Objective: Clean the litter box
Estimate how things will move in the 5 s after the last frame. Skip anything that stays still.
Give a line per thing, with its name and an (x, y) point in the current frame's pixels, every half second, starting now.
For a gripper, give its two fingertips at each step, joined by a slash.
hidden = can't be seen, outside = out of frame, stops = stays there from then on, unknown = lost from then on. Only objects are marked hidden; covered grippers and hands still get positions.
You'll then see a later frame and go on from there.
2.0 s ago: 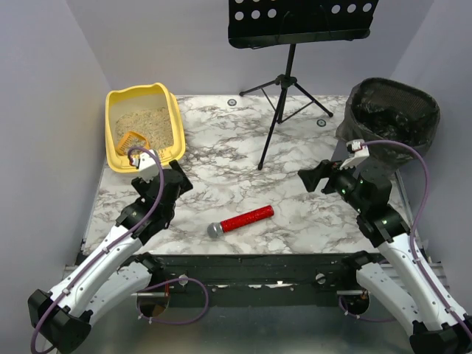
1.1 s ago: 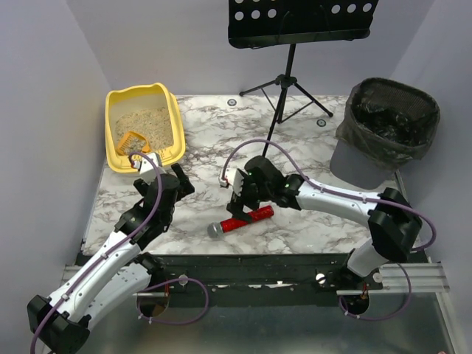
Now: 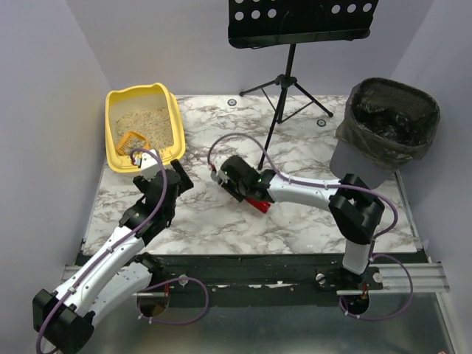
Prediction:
red microphone: (241, 192) (234, 142) (243, 144) (249, 145) stops
yellow litter box: (145, 128) (145, 128) (145, 128) (145, 128) (161, 145) (190, 177) (216, 194) stops
orange litter scoop: (135, 146) (135, 146) (135, 146) (135, 146) (152, 162) (181, 192) (205, 209) stops
gray trash bin with black liner: (385, 131) (385, 131) (385, 131) (385, 131) (385, 131) (385, 131) (385, 131) (385, 131) (379, 136) (353, 153) (331, 155)
robot's left gripper: (159, 182)/(183, 172) (155, 147)/(177, 136) (161, 125)/(183, 119) (174, 130)/(186, 127) (193, 147)/(197, 146) (225, 181)/(230, 179) (248, 203)/(264, 201) (226, 184)/(252, 184) (192, 193)/(217, 191) (187, 193)/(213, 188) (182, 194)/(207, 187)
robot's right gripper: (235, 191)/(240, 185) (229, 137)/(237, 136) (238, 141)/(252, 141) (231, 132)/(250, 128) (242, 162)/(262, 157) (256, 175)/(278, 168) (312, 139)/(341, 144) (335, 107)/(365, 108) (344, 123)/(345, 123) (327, 144)/(327, 144) (298, 166)/(298, 166)

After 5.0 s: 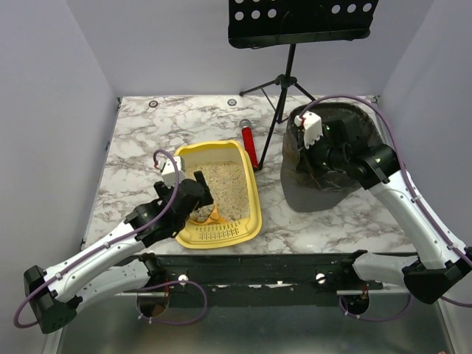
orange litter scoop: (205, 209) (205, 209) (205, 209) (205, 209) (205, 209) (204, 207) (204, 201) (213, 192) (216, 177) (215, 165) (222, 170)
robot's left gripper: (182, 194)/(207, 187) (179, 193)/(204, 185) (176, 195)/(200, 186) (159, 200)/(181, 185) (155, 201)/(176, 185) (153, 202)/(174, 186) (156, 200)/(178, 186) (167, 195)/(189, 183) stops
robot's right gripper: (298, 166)/(298, 166) (288, 172)/(307, 156) (256, 158)/(276, 138) (209, 191)/(226, 176) (204, 199)/(214, 191) (206, 201)/(208, 199) (211, 192)/(212, 192) (217, 177)/(218, 177) (219, 148)/(219, 148) (213, 150)/(213, 150) (214, 156)/(217, 153)

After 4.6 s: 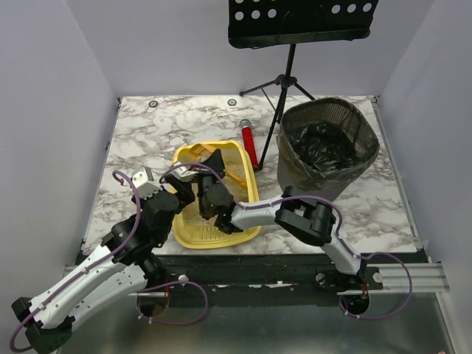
orange litter scoop: (215, 162) (224, 171) (231, 178) (232, 181) (232, 185) (232, 186) (231, 186) (231, 186) (230, 182) (226, 174) (223, 168)
robot's left gripper: (166, 195)/(188, 183) (168, 199)/(189, 188) (168, 204)/(192, 196) (169, 199)/(190, 188) (171, 198)/(192, 186) (186, 197)/(207, 188) (183, 200)/(204, 190) (171, 199)/(193, 188) (170, 199)/(192, 187) stops
robot's right gripper: (215, 149)/(215, 149) (214, 160)/(217, 156) (215, 188)/(225, 171) (217, 204)/(233, 190) (216, 194)/(236, 183) (211, 196)/(230, 185) (212, 191)/(231, 181) (217, 178)/(236, 173) (236, 174)/(236, 174) (235, 155)/(235, 155) (218, 148)/(218, 148)

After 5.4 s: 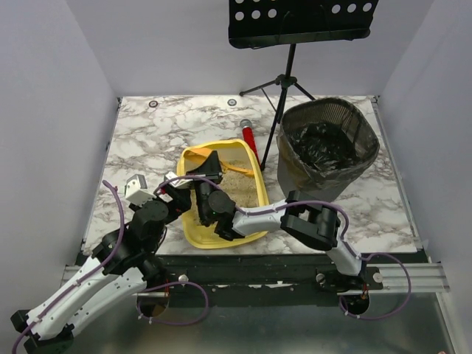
orange litter scoop: (220, 161) (221, 168) (222, 183) (223, 196) (216, 188) (225, 122) (220, 147) (216, 161) (213, 158) (209, 156) (214, 157)
robot's left gripper: (167, 201)/(187, 189) (168, 199)/(188, 187) (175, 194)/(197, 186) (185, 180)/(208, 175) (184, 180)/(206, 176) (179, 186)/(199, 179) (190, 167)/(211, 160) (205, 159)/(211, 157) (202, 160)/(204, 159) (202, 154)/(203, 152) (213, 156)/(213, 154)
robot's right gripper: (212, 150)/(212, 150) (219, 149)/(219, 149) (224, 173)/(224, 173) (227, 179)/(227, 179) (223, 176)/(223, 176) (238, 115)/(238, 115) (231, 146)/(231, 146) (225, 153)/(225, 153) (225, 157)/(247, 143) (259, 180)/(274, 173) (245, 190)/(250, 185)

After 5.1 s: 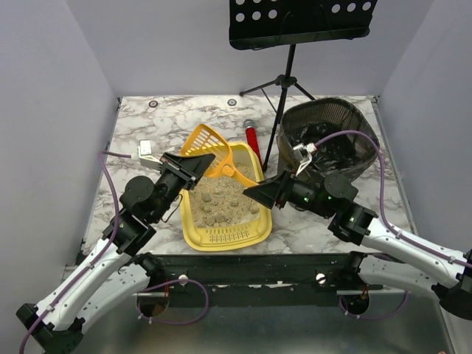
orange litter scoop: (215, 157) (222, 164) (243, 194) (247, 204) (228, 200) (214, 190) (213, 187) (220, 186) (220, 181) stops
gray trash bin with black liner: (327, 150) (327, 150) (327, 150) (327, 150) (327, 150) (327, 150) (328, 151) (332, 152) (338, 153) (345, 152) (353, 150)
robot's left gripper: (212, 156)/(213, 154) (197, 166)/(209, 153) (174, 182)/(196, 170) (174, 196)/(196, 185) (176, 204)/(197, 193) (179, 205)/(199, 194) (177, 205)/(197, 193) (174, 204)/(192, 190) (169, 202)/(187, 188) stops
robot's right gripper: (245, 189)/(249, 186) (251, 183)/(252, 183) (260, 209)/(263, 210) (258, 211)/(260, 212) (234, 205)/(237, 207) (223, 198)/(225, 199) (227, 197)/(229, 198) (234, 200)/(236, 201) (236, 198)/(238, 199) (242, 204)/(243, 205) (243, 206)/(243, 207)

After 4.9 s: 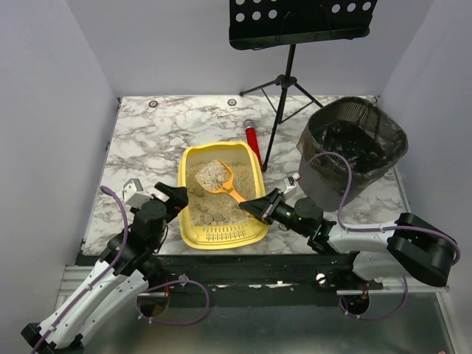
red microphone: (253, 145) (253, 145) (253, 145) (253, 145) (255, 144) (266, 140) (269, 137) stops
yellow litter box: (223, 195) (223, 195) (223, 195) (223, 195) (225, 194) (233, 188) (239, 186) (240, 185) (239, 191) (245, 203) (242, 206)
orange litter scoop: (220, 181) (224, 183) (222, 187) (225, 192) (228, 189) (241, 187) (251, 185) (252, 185) (248, 184) (249, 188) (251, 192)
gray trash bin with black liner: (351, 151) (361, 147) stops
robot's left gripper: (167, 202)/(184, 188) (167, 202)/(184, 188) (167, 202)/(185, 188) (177, 206)/(194, 193) (180, 202)/(198, 191) (190, 196)/(211, 188) (195, 187)/(214, 182) (191, 195)/(211, 190) (196, 201)/(210, 199) (200, 209)/(212, 211) (197, 203)/(216, 205)
robot's right gripper: (241, 203)/(241, 205) (244, 206)/(244, 207) (244, 211)/(244, 212) (246, 215)/(247, 216) (250, 215)/(250, 216) (257, 216)/(258, 217) (267, 210)/(267, 212) (266, 211)/(267, 213) (266, 211)/(266, 212) (266, 214)/(266, 215) (270, 219)/(270, 220)

